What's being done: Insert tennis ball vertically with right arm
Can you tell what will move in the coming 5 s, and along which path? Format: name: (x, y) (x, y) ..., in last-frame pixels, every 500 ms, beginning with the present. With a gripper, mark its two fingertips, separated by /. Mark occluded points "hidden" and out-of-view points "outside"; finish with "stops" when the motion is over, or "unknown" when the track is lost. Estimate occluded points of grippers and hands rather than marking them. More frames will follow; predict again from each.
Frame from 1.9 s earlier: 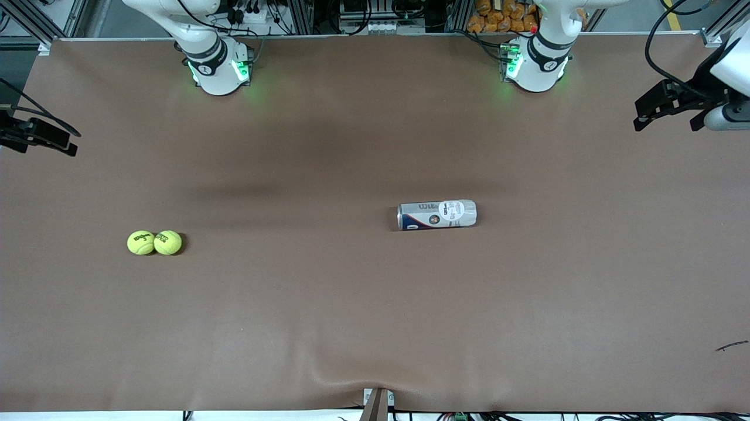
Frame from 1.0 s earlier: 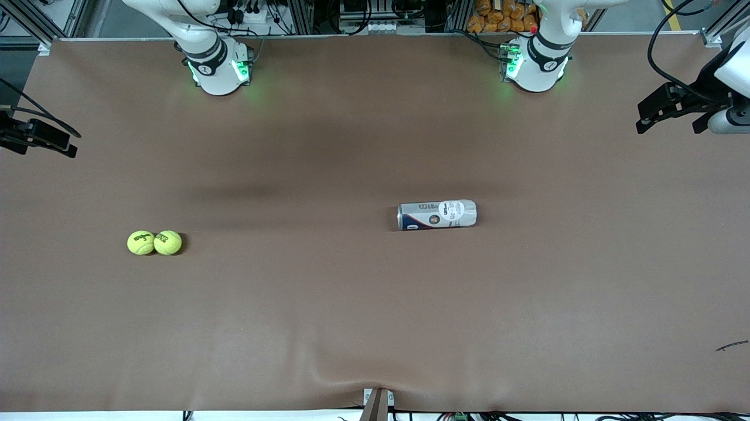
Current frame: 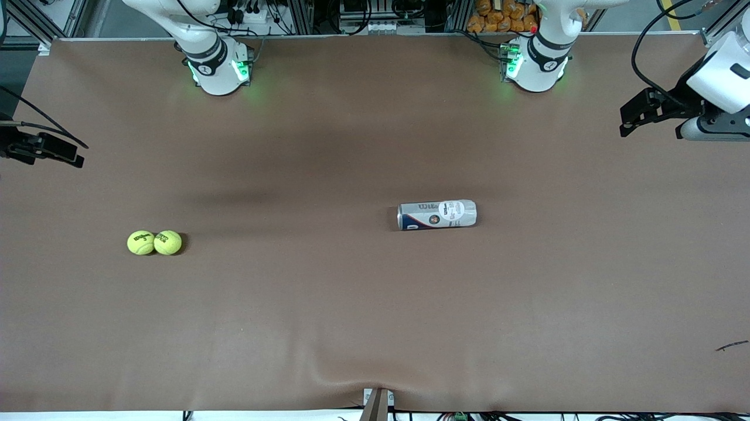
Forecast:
robot's left gripper: (623, 133)/(674, 134) (600, 134)/(651, 138) (579, 133)/(629, 140) (554, 140)/(598, 154) (537, 135)/(580, 151) (534, 136)/(576, 155) (544, 140)/(580, 165) (535, 143)/(564, 174) (521, 149)/(543, 182) (517, 155)/(536, 188) (492, 162)/(503, 194)
robot's right gripper: (36, 160)/(80, 163) (45, 164)/(88, 166) (59, 165)/(103, 165) (76, 167)/(121, 165) (97, 190)/(140, 185) (111, 226)/(147, 211) (128, 248)/(157, 227) (147, 255)/(170, 233) (151, 252)/(174, 231) (157, 249)/(173, 235) (150, 258)/(167, 244)

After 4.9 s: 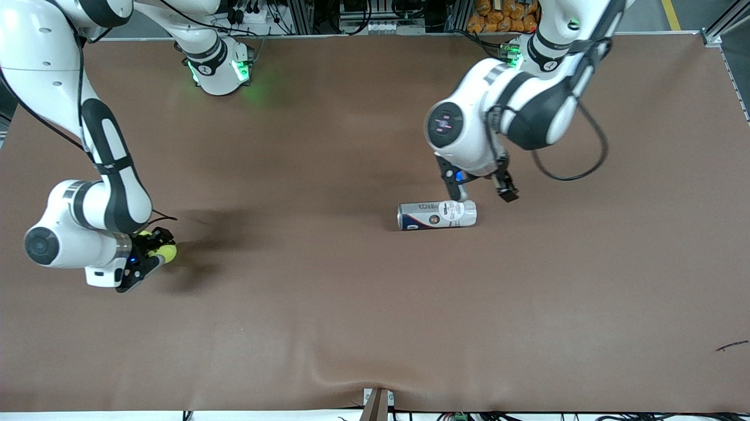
yellow tennis ball: (163, 249) (165, 244) (168, 240) (179, 230) (190, 221) (199, 214) (202, 213) (205, 211) (213, 207) (221, 203) (223, 202)
robot's left gripper: (500, 158)/(514, 191) (469, 174)/(476, 206) (458, 184)/(463, 215) (454, 188)/(458, 219) (452, 193)/(455, 223) (446, 191)/(447, 220) (445, 193)/(446, 222) (448, 197)/(450, 225) (447, 197)/(449, 225) stops
robot's right gripper: (153, 256)/(170, 242) (155, 253)/(174, 241) (158, 242)/(179, 232) (172, 229)/(195, 222) (183, 219)/(205, 217) (192, 210)/(214, 211) (195, 208)/(217, 211) (198, 207)/(220, 210) (206, 201)/(228, 206) (216, 196)/(238, 202) (218, 195)/(240, 201)

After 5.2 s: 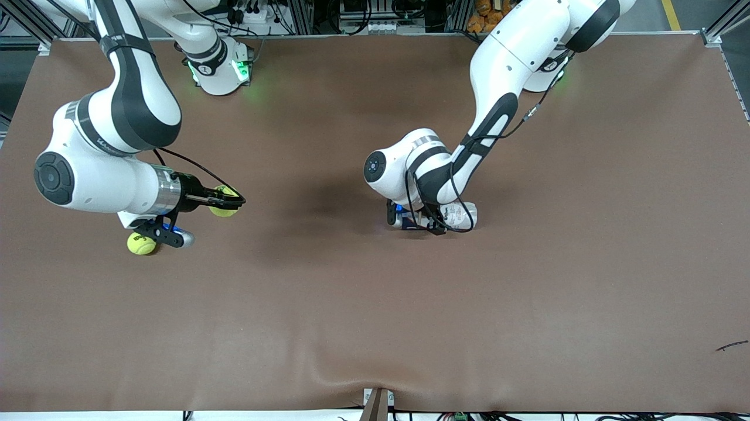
yellow tennis ball: (224, 201) (225, 201) (225, 201) (225, 201) (225, 201) (225, 201) (225, 201) (225, 201) (238, 197) (268, 193) (300, 196)
tennis ball can: (437, 216) (436, 216) (423, 222) (410, 227) (397, 233) (385, 236) (372, 237) (363, 237) (359, 234) (355, 229) (352, 225)
robot's left gripper: (446, 204)/(448, 227) (446, 204)/(447, 227) (441, 205)/(443, 226) (423, 207)/(425, 229) (406, 222)/(411, 244) (391, 226)/(400, 249) (377, 232)/(386, 255) (365, 236)/(375, 258) (353, 234)/(366, 255) (347, 228)/(361, 249) (342, 222)/(357, 243)
robot's right gripper: (218, 194)/(240, 201) (219, 194)/(241, 201) (219, 194)/(241, 201) (219, 194)/(241, 201) (219, 194)/(241, 201) (219, 194)/(241, 201) (219, 194)/(241, 201) (219, 194)/(241, 200) (224, 192)/(245, 200) (264, 179)/(284, 192) (294, 186)/(312, 202)

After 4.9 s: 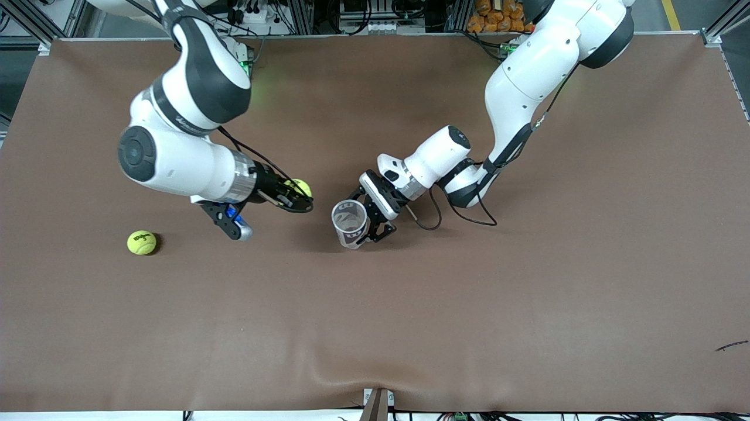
yellow tennis ball: (295, 195) (334, 203) (349, 210) (352, 216) (354, 222) (356, 227) (358, 230) stops
robot's right gripper: (291, 186)/(310, 201) (327, 195)/(343, 214) (345, 200)/(361, 218) (346, 200)/(362, 217) (340, 196)/(364, 220) (314, 206)/(339, 229) (232, 219)/(263, 231) (150, 225)/(181, 228) (125, 233)/(152, 230) (128, 239)/(155, 234) (133, 240)/(154, 236)

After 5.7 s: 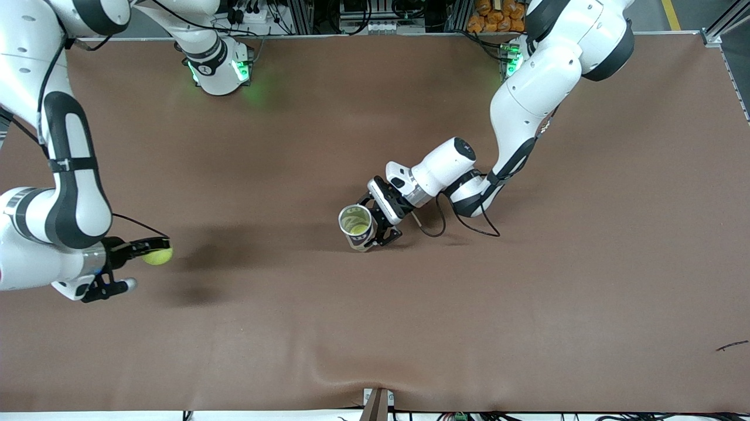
yellow tennis ball: (157, 250) (217, 242) (288, 221) (342, 214) (351, 214) (354, 218) (356, 223) stops
robot's left gripper: (351, 223)/(364, 245) (351, 223)/(364, 246) (351, 223)/(364, 245) (351, 223)/(364, 245) (351, 223)/(364, 245) (351, 222)/(364, 245) (351, 222)/(364, 245) (351, 219)/(366, 246) (356, 212)/(371, 240) (364, 204)/(377, 232) (372, 201)/(385, 228)
robot's right gripper: (146, 249)/(165, 243) (206, 237)/(227, 239) (275, 213)/(298, 223) (335, 203)/(356, 217) (344, 202)/(365, 215) (338, 200)/(368, 218) (320, 210)/(350, 228) (224, 230)/(260, 236) (122, 211)/(161, 208) (75, 156)/(118, 153) (68, 155)/(112, 151)

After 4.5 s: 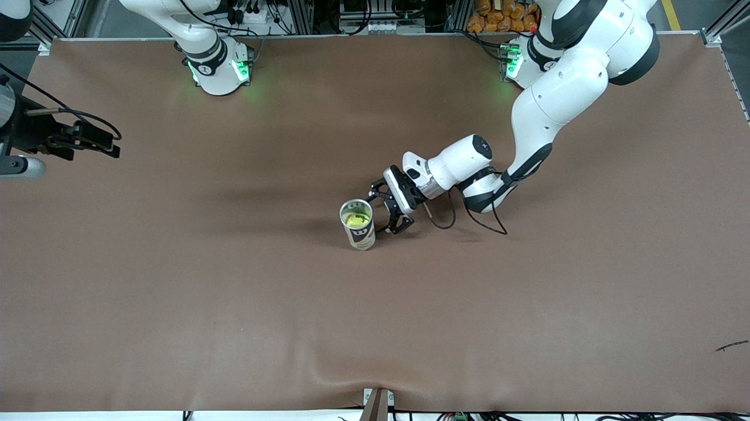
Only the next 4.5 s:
robot's left gripper: (364, 204)/(377, 232) (372, 201)/(385, 228) (384, 202)/(396, 229) (420, 226)/(436, 253) (434, 257)/(457, 284) (437, 275)/(463, 300) (421, 302)/(453, 316) (429, 302)/(464, 311) (477, 252)/(518, 252) (546, 196)/(595, 188)
robot's right gripper: (75, 156)/(117, 153) (68, 155)/(112, 151) (50, 147)/(97, 142) stops

